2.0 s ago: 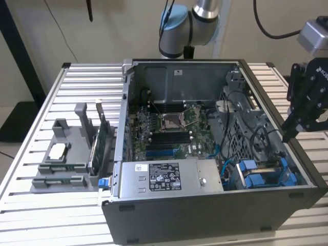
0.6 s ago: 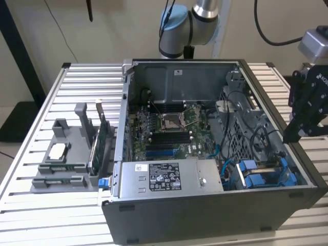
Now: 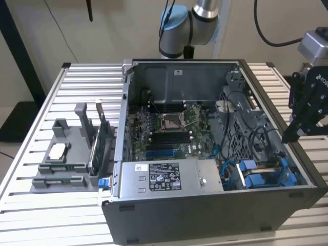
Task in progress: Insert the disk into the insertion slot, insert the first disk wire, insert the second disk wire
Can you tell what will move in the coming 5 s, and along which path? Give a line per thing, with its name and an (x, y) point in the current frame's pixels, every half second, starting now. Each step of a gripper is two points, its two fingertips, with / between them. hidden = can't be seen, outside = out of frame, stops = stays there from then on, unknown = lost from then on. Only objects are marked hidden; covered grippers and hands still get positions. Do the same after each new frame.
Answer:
black disk cable: (267, 134) (266, 133) (265, 132) (262, 133) (260, 133) (257, 133) (255, 133) stops
black two-finger gripper: (283, 142)/(283, 138) (282, 142)/(282, 137) (280, 141)/(279, 136) (275, 142)/(275, 137) (271, 142)/(270, 138) (266, 143)/(266, 138) (262, 144)/(262, 139) (263, 145)/(262, 140) (263, 146)/(263, 141) stops

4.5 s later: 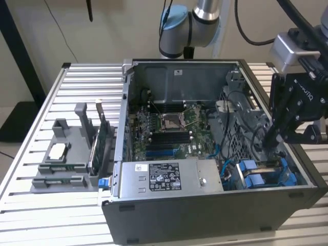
black disk cable: (255, 135) (255, 135) (255, 136) (255, 136) (255, 137) (255, 138) (255, 139) (255, 140) stops
black two-finger gripper: (263, 147)/(263, 142) (263, 148)/(263, 143) (263, 149)/(263, 144) (263, 149)/(263, 145) (263, 150)/(263, 146) (263, 153)/(262, 148) (262, 155)/(262, 151) (262, 158)/(261, 153) (263, 160)/(262, 155) stops

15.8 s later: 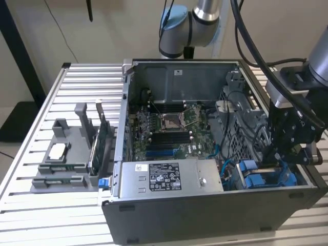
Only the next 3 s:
black two-finger gripper: (263, 163)/(262, 158) (263, 165)/(262, 155) (265, 164)/(263, 152) (269, 159)/(266, 147) (273, 154)/(269, 143) (277, 149)/(273, 138) (280, 145)/(275, 135)

